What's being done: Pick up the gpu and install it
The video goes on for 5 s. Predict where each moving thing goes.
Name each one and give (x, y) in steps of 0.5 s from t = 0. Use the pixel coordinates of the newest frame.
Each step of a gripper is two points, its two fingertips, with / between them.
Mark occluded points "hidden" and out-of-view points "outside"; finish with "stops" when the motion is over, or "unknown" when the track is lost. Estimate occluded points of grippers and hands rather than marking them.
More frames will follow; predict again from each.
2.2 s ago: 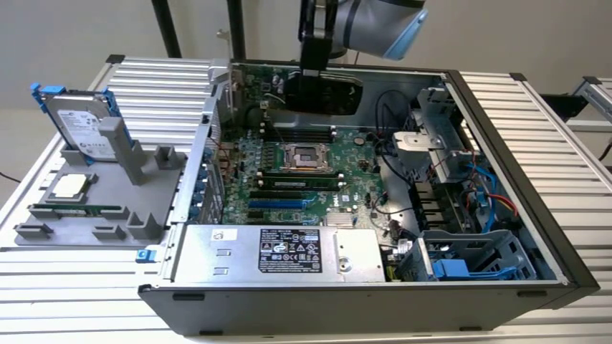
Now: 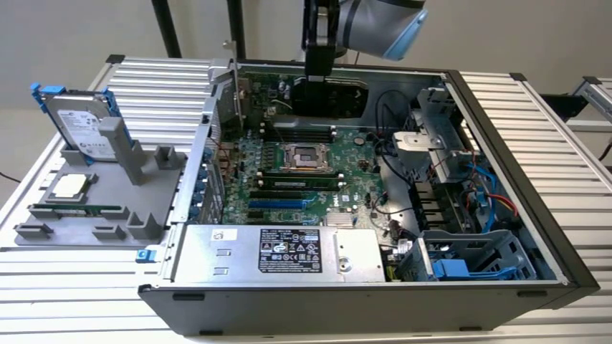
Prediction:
graphics card with black cooler: (300, 96) (300, 98) (300, 99) (300, 101) (300, 103) (300, 105) (300, 106) (300, 108) stops
gripper: (313, 91)/(313, 91) (312, 93)/(312, 93) (312, 95)/(312, 95) (312, 97)/(312, 97) (312, 99)/(312, 99) (312, 101)/(312, 101) (312, 102)/(312, 102) (312, 104)/(312, 104) stops

